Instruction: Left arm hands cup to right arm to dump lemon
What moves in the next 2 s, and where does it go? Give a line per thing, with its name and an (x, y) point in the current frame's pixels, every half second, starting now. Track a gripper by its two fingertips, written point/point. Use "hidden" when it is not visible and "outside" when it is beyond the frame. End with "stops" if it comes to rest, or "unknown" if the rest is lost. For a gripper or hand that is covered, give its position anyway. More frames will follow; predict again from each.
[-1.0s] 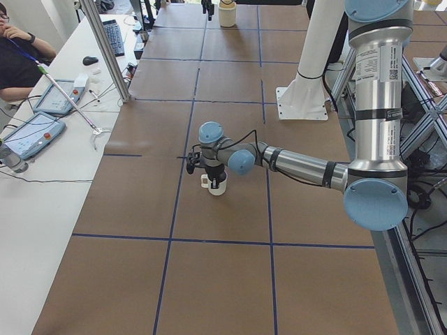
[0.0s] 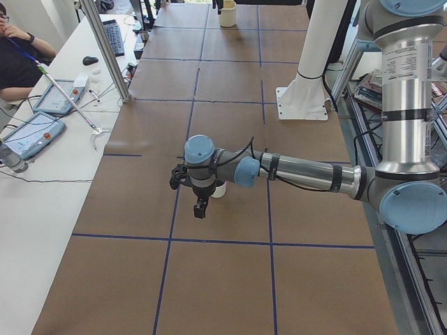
robot's left gripper: (203, 214)/(210, 194) (215, 234)/(221, 210) (220, 237)/(226, 213) stops
robot's right gripper: (219, 16)/(214, 11) (223, 12)/(219, 7) (225, 10)/(222, 5) (228, 11)/(226, 6) (230, 9)/(227, 4)

